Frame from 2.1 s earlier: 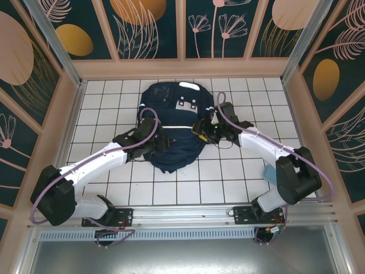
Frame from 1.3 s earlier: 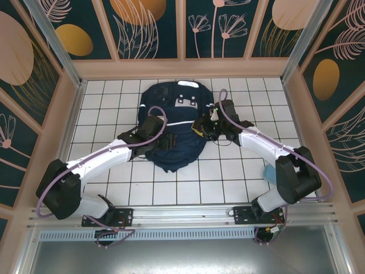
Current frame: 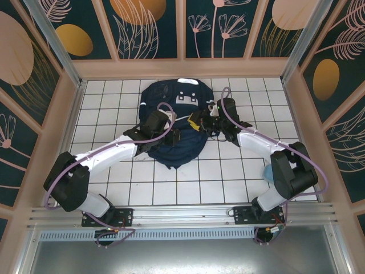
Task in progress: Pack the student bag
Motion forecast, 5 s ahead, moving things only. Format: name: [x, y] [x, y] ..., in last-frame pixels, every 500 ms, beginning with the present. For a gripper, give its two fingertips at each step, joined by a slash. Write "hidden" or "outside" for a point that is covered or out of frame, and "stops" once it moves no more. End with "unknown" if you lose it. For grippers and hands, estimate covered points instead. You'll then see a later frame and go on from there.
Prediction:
light blue pencil case: [281, 179] [281, 179] [281, 179] [281, 179] [282, 178] [283, 178] [278, 175] [278, 176] [270, 171] [250, 161] [233, 154]
left gripper: [180, 135]/[179, 137] [174, 136]/[173, 138] [157, 136]/[156, 137] [151, 131]/[150, 133] [152, 128]/[151, 131] [154, 125]/[153, 128] [156, 124]/[154, 127] [159, 122]/[156, 125] [160, 120]/[158, 124] stops
right gripper: [189, 119]/[192, 124] [190, 122]/[193, 124] [195, 119]/[197, 121] [198, 117]/[200, 119] [226, 129]/[230, 135] [253, 142]/[260, 151] [256, 144]/[265, 157] [260, 148]/[266, 160] [253, 149]/[259, 160] [235, 140]/[244, 150] [224, 130]/[237, 138]

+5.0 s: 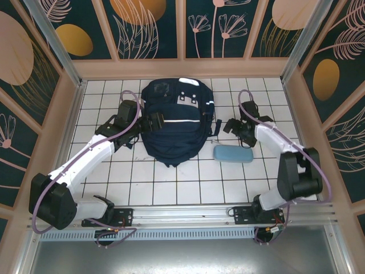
navy backpack: [177, 120] [177, 120] [177, 120] [177, 120] [177, 120] [177, 120] [177, 120] [177, 120] [176, 120] [173, 122] [169, 122]
light blue pencil case: [233, 154] [228, 158] [219, 162] [218, 161] [219, 154] [224, 147] [229, 140] [224, 137] [214, 135] [199, 135] [192, 131]
left gripper: [163, 120]/[160, 124] [165, 119]/[162, 123] [171, 121]/[167, 125] [176, 121]/[172, 125] [178, 125]/[174, 127] [179, 133]/[174, 131] [180, 139]/[173, 135] [175, 136]/[172, 133] [172, 132]/[170, 131] [171, 128]/[169, 127] [170, 129]/[168, 127]
right gripper: [225, 129]/[237, 138] [221, 145]/[233, 149] [210, 163]/[221, 163] [208, 171]/[219, 169] [209, 166]/[219, 164] [215, 159]/[224, 158] [219, 153]/[227, 152] [216, 150]/[224, 150] [209, 149]/[217, 148] [198, 148]/[205, 147] [190, 142]/[197, 141]

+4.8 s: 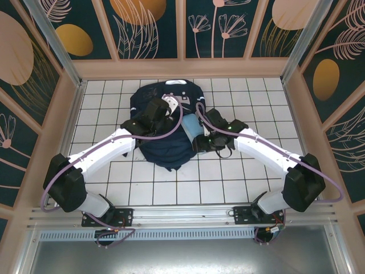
light blue pencil case: [195, 133] [185, 126] [182, 123] [180, 122] [177, 120] [173, 117] [173, 118] [172, 119] [173, 120] [169, 122] [169, 122]
right gripper: [194, 146]/[201, 144] [182, 136]/[190, 134] [192, 131]/[197, 133] [196, 126]/[203, 136] [194, 120]/[200, 127] [191, 115]/[196, 121] [190, 117]/[196, 126] [190, 119]/[195, 125] [190, 119]/[193, 122] stops

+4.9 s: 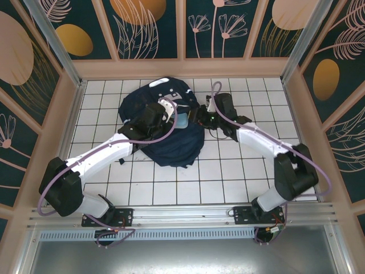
left gripper: [168, 131]/[167, 130] [169, 131]/[167, 130] [174, 125]/[170, 128] [180, 119]/[173, 126] [142, 123]/[139, 127] [134, 123]/[132, 129] [136, 123]/[135, 132] [144, 125]/[143, 137] [152, 126]/[150, 131] [152, 123]/[151, 126] [151, 120]/[150, 123]
right gripper: [189, 116]/[191, 119] [185, 128]/[190, 133] [187, 131]/[194, 136] [189, 134]/[197, 139] [157, 144]/[164, 144] [144, 146]/[152, 145] [144, 145]/[148, 145] [150, 145]/[153, 145] [161, 149]/[163, 148] [179, 142]/[181, 142] [182, 139]/[188, 139]

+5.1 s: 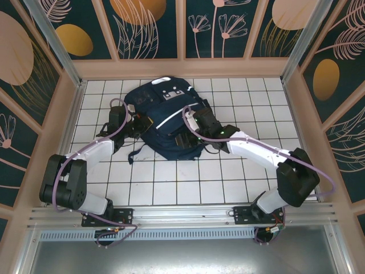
navy backpack: [169, 117] [169, 117] [169, 117] [168, 116] [167, 116] [164, 130] [164, 130] [166, 130] [163, 123] [158, 122] [161, 124]
left gripper: [151, 120]/[150, 122] [151, 120]/[150, 122] [151, 120]/[150, 122] [150, 119]/[149, 122] [148, 117]/[147, 121] [138, 126]/[135, 134] [140, 137]/[138, 142] [141, 139]/[140, 142] [144, 135]/[143, 138] [139, 134]/[138, 137] [138, 134]/[136, 137]
right gripper: [177, 141]/[185, 140] [168, 138]/[176, 138] [169, 139]/[174, 138] [172, 142]/[174, 142] [189, 136]/[191, 137] [179, 146]/[181, 147] [177, 146]/[179, 147] [193, 141]/[196, 142] [196, 126]/[198, 127] [193, 122]/[195, 124] [200, 125]/[204, 127]

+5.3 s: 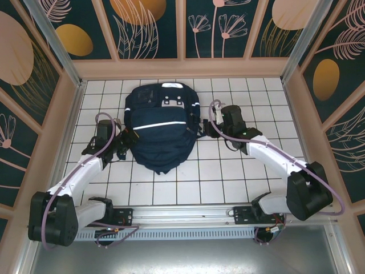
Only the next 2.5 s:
left gripper: [137, 134]/[136, 137] [138, 121]/[138, 124] [87, 136]/[117, 121] [84, 140]/[114, 128] [89, 133]/[118, 125] [87, 133]/[115, 124]
right gripper: [204, 127]/[209, 130] [208, 117]/[217, 121] [248, 114]/[278, 124] [247, 126]/[277, 132] stops

